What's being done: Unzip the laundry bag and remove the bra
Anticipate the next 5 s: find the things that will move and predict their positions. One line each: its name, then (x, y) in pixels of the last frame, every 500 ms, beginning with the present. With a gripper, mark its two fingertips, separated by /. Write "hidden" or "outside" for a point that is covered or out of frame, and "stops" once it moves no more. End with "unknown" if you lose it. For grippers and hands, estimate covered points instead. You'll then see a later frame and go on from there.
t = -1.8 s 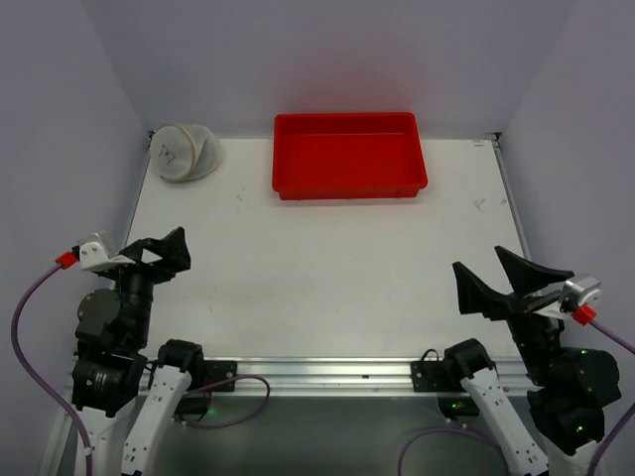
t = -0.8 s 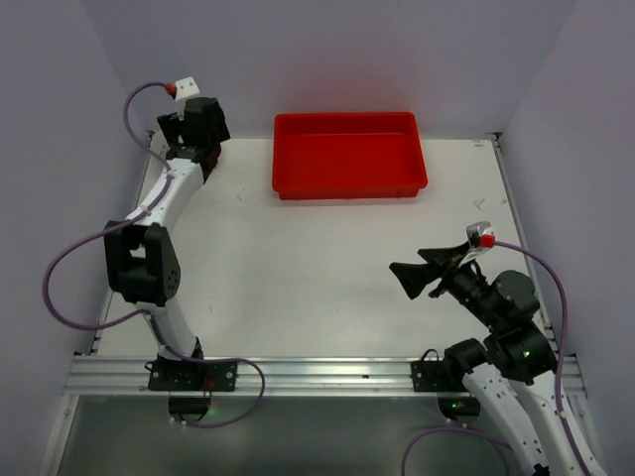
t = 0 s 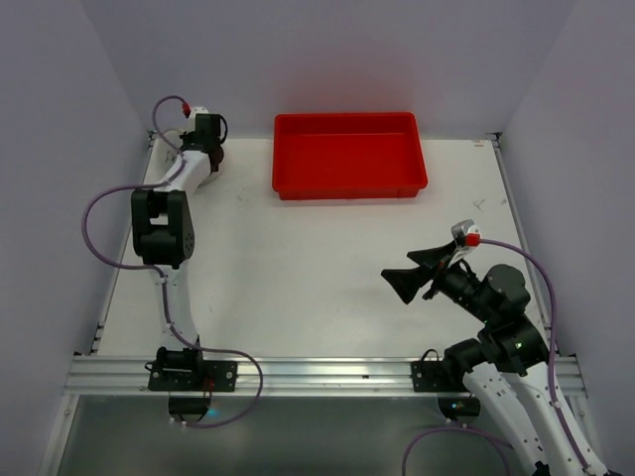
white mesh laundry bag: (188, 155) (267, 222) (303, 253) (311, 260) (311, 260) (314, 256) (316, 254) (310, 260) (307, 256) (300, 248) (293, 244)
robot's left gripper: (191, 161)/(192, 161) (247, 223)/(248, 222) (295, 242)/(330, 240) (255, 211)/(286, 203) (242, 245)/(268, 236) (248, 246)/(272, 240) (264, 262)/(282, 258) (281, 263)/(289, 262) (285, 260)/(285, 260) (284, 244)/(284, 244) (280, 240)/(280, 240)
robot's right gripper: (383, 271)/(406, 254) (383, 273)/(406, 255) (377, 270)/(400, 257) (345, 270)/(367, 267) (298, 270)/(317, 271) (322, 256)/(322, 256) (326, 255)/(326, 255) (326, 264)/(326, 264) (331, 250)/(345, 243) (315, 281)/(327, 272) (297, 282)/(310, 275)

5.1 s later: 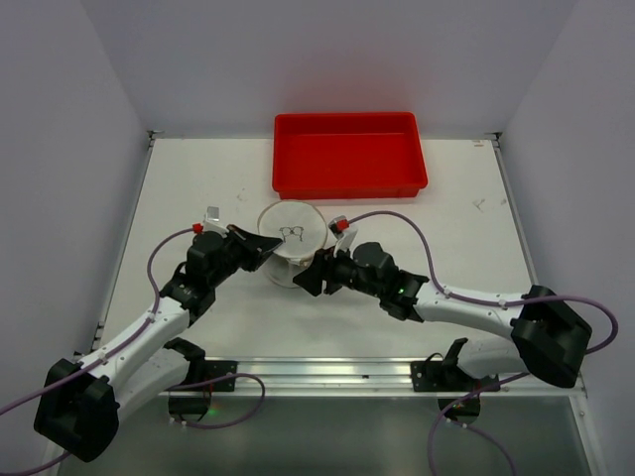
white mesh laundry bag: (292, 244) (292, 244) (293, 245) (302, 248) (312, 245) (304, 243) (305, 242) (307, 240) (316, 242) stops
robot's left gripper: (280, 240)/(280, 240) (280, 240)/(280, 240) (280, 240)/(280, 240) (285, 246)/(285, 246) (277, 232)/(290, 226) (252, 246)/(274, 231) (283, 258)/(284, 257) (285, 247)/(285, 247) (276, 223)/(294, 215) (270, 251)/(290, 238) (294, 248)/(294, 248)
robot's right gripper: (294, 278)/(306, 272) (289, 272)/(299, 267) (297, 266)/(297, 266) (337, 262)/(337, 262) (326, 278)/(326, 278) (295, 273)/(295, 273) (293, 273)/(293, 273) (341, 255)/(341, 255) (305, 275)/(305, 275) (296, 264)/(296, 264) (308, 266)/(308, 266)

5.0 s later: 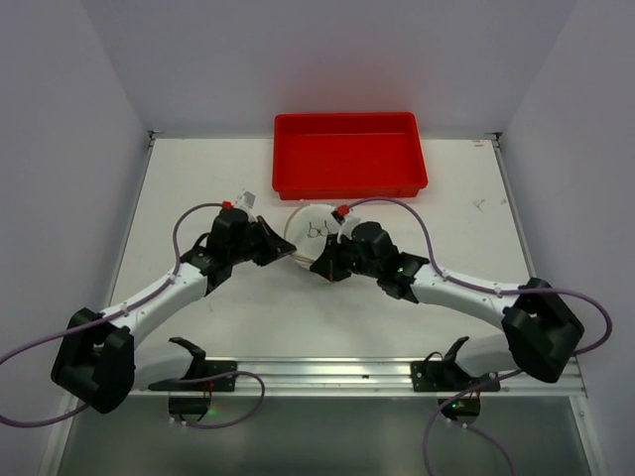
robot's left gripper: (294, 248)/(294, 248) (288, 232)/(288, 232) (271, 212)/(296, 201) (286, 250)/(302, 241) (290, 245)/(290, 245) (285, 253)/(285, 253) (258, 251)/(281, 244) (251, 271)/(270, 263) (255, 270)/(273, 262) stops
robot's right gripper: (313, 266)/(313, 266) (348, 256)/(348, 256) (298, 268)/(298, 268) (294, 261)/(294, 261) (326, 260)/(326, 260) (348, 245)/(348, 245) (343, 263)/(362, 252) (297, 258)/(313, 236) (284, 264)/(291, 252) (289, 254)/(289, 254) (298, 236)/(298, 236)

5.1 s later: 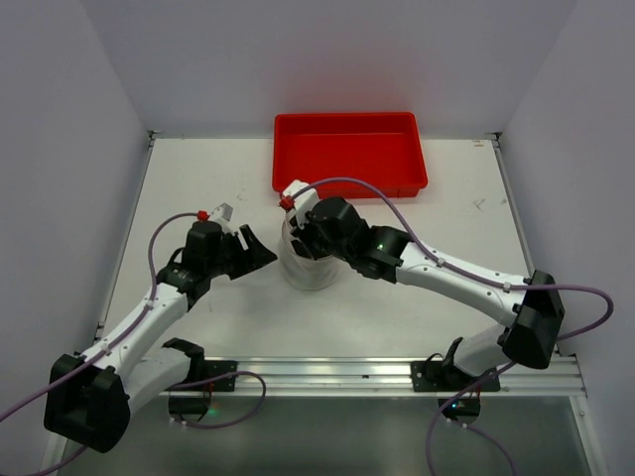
white mesh laundry bag: (312, 247) (324, 247) (340, 254) (340, 254) (340, 254) (335, 261) (330, 267) (325, 267) (319, 257) (316, 265) (322, 284)
black bra: hidden (322, 249) (322, 249) (322, 249) (322, 249) (315, 255) (311, 261) (309, 258) (310, 246) stops
robot's left gripper: (258, 264)/(275, 256) (264, 248)/(281, 240) (279, 243)/(296, 236) (296, 223)/(313, 218) (296, 238)/(296, 238) (285, 263)/(285, 263) (287, 265)/(287, 265) (288, 263)/(288, 263) (285, 262)/(285, 262) (279, 247)/(279, 247) (281, 250)/(281, 250)
robot's right gripper: (300, 234)/(300, 234) (367, 224)/(367, 224) (394, 250)/(419, 257) (376, 253)/(404, 257) (356, 257)/(383, 255) (332, 250)/(357, 248) (307, 253)/(328, 251) (313, 258)/(318, 257) (321, 237)/(321, 237) (320, 255)/(320, 255) (325, 250)/(325, 250)

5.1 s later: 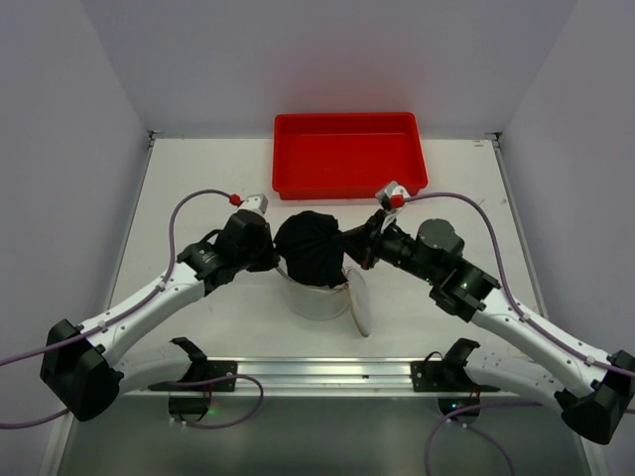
black bra: (311, 249) (337, 177) (331, 125) (314, 155) (317, 162) stops
pale mint bra: hidden (313, 287) (313, 287) (313, 287) (313, 287) (313, 287) (312, 287) (310, 288) (308, 287) (307, 282) (306, 271)
robot's left gripper: (278, 257)/(278, 257) (273, 269)/(273, 269) (274, 268)/(274, 268) (276, 266)/(276, 266) (277, 267)/(277, 267) (277, 267)/(277, 267) (275, 266)/(275, 266) (274, 267)/(274, 267) (273, 274)/(273, 274) stops
robot's right gripper: (334, 238)/(334, 238) (362, 172)/(362, 172) (353, 100)/(353, 100) (322, 136)/(322, 136) (350, 136)/(376, 143) (315, 192)/(337, 184) (297, 275)/(307, 269) (300, 297)/(324, 286) (293, 295)/(306, 289) (308, 293)/(308, 293) (309, 281)/(309, 281)

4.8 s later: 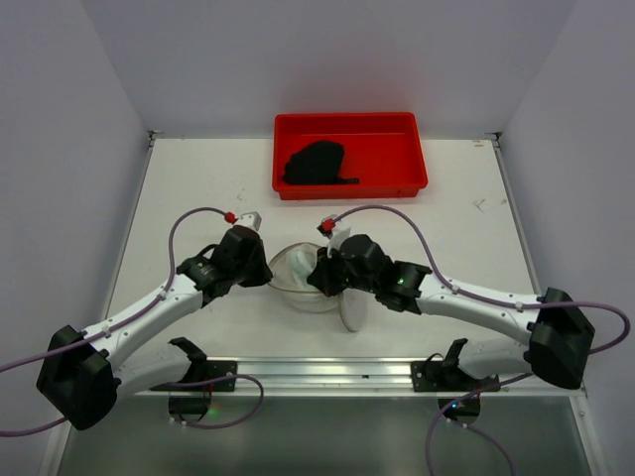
white mesh laundry bag: (316, 285) (317, 289) (339, 319) (337, 319) (335, 317) (330, 307) (328, 296) (324, 289) (327, 282) stops
pale mint bra: (307, 273) (305, 264) (308, 218) (358, 140) (382, 143) (374, 160) stops
robot's left gripper: (270, 274)/(270, 274) (277, 273)/(277, 273) (287, 274)/(287, 274) (283, 274)/(283, 274) (281, 274)/(281, 274) (281, 259)/(281, 259) (281, 248)/(281, 248) (273, 244)/(273, 244) (266, 257)/(266, 257) (274, 272)/(274, 272) (273, 267)/(273, 267)
robot's right gripper: (309, 279)/(309, 279) (306, 277)/(306, 277) (311, 221)/(311, 221) (374, 107)/(374, 107) (375, 155)/(375, 155) (362, 148)/(386, 149) (363, 182)/(391, 184) (331, 310)/(354, 312) (333, 272)/(357, 283) (346, 249)/(374, 256) (374, 279)/(398, 286)

